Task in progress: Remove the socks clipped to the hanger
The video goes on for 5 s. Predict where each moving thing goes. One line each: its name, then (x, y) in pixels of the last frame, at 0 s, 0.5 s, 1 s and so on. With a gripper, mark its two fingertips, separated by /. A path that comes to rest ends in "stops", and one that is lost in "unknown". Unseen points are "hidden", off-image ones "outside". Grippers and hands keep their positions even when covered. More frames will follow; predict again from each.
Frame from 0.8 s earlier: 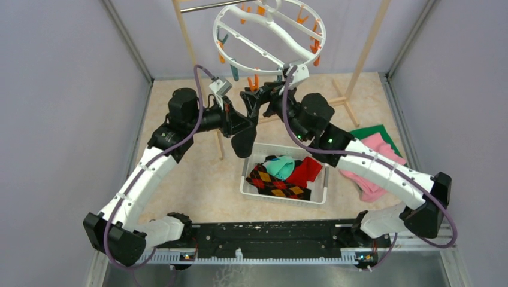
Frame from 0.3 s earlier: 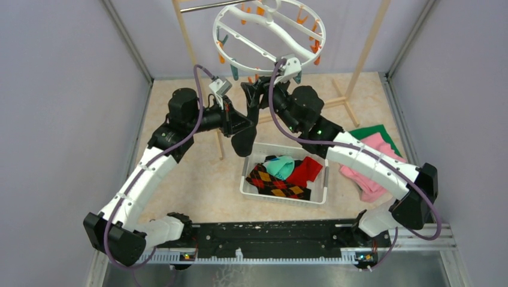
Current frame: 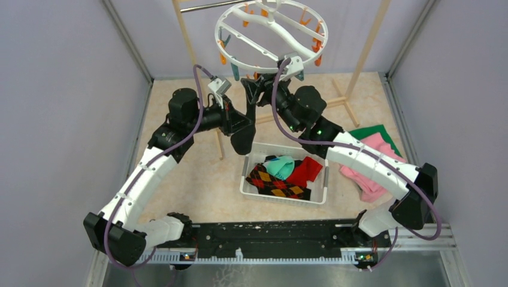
black sock: (245, 126) (245, 129) (250, 141) (263, 157) (281, 173) (282, 174) (287, 174) (290, 172) stops
robot's left gripper: (253, 121)/(253, 121) (252, 122)/(252, 122) (257, 145)/(257, 145) (275, 158)/(275, 159) (275, 164)/(278, 183) (239, 135)/(245, 156) (214, 131)/(222, 149) (192, 127)/(204, 134) (182, 136)/(199, 137) (187, 140)/(203, 142) (196, 141)/(213, 147)
robot's right gripper: (242, 78)/(254, 74) (248, 74)/(250, 73) (243, 97)/(265, 89) (278, 140)/(298, 132) (294, 166)/(315, 163) (268, 172)/(274, 170) (264, 173)/(268, 173) (264, 151)/(282, 145) (334, 141)/(359, 146) (357, 143)/(380, 155) (352, 137)/(375, 146)

